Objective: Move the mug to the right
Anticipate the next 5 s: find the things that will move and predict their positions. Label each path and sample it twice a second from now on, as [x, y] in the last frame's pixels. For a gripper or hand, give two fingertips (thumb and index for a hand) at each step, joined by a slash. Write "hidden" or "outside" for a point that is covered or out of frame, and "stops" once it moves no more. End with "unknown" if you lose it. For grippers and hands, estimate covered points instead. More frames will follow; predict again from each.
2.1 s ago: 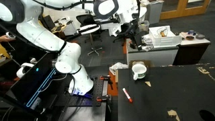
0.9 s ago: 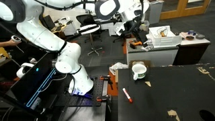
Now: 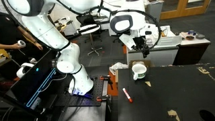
hand on the left: [19, 44]/[24, 47] [20, 46]/[24, 49] [20, 47]/[25, 50] [22, 48]/[26, 51] [15, 42]/[20, 45] [11, 39]/[16, 42] [11, 40]/[16, 43] [11, 40]/[16, 43] [13, 41]/[18, 44] stops
gripper: [145, 57]/[138, 51] [144, 63]/[136, 57] [144, 68]/[136, 62] [148, 67]/[139, 62] [153, 69]/[143, 63] [153, 69]/[143, 63] [155, 69]/[145, 64] [154, 71]/[144, 65] [154, 74]/[144, 68] [151, 74]/[142, 68] [150, 77]/[141, 70]

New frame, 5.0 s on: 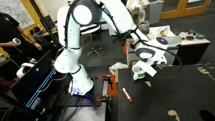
white and green mug: [139, 72] [140, 72] [142, 72] [145, 73] [148, 73] [152, 77] [155, 81] [157, 85] [157, 90] [158, 92] [160, 92]
hand on the left: [14, 42]/[18, 45] [14, 41]/[18, 45] [12, 42]/[17, 45] [11, 43]/[15, 47] [9, 44]/[14, 48] [6, 46]/[11, 50] [3, 48]/[8, 53] [1, 51]/[5, 56] [1, 53]/[5, 57] [1, 51]/[5, 55] [0, 48]/[3, 52]
gripper: [150, 77]/[141, 70] [148, 76]/[144, 73] [147, 75]/[146, 75] [150, 76]/[149, 75] [154, 78]/[154, 77] [159, 83]/[159, 82] [162, 88]/[161, 87] [163, 93]/[162, 92] [161, 99]/[161, 98] [162, 101]/[161, 98] [166, 103]/[164, 93]

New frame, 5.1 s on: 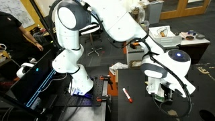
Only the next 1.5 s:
hand on the left: [0, 47]/[3, 51] [0, 44]/[3, 47] [0, 40]/[4, 43] [0, 37]/[4, 40]
gripper: [166, 103]/[165, 91] [170, 94]/[167, 81] [167, 78]/[161, 68] [164, 72]/[157, 63]

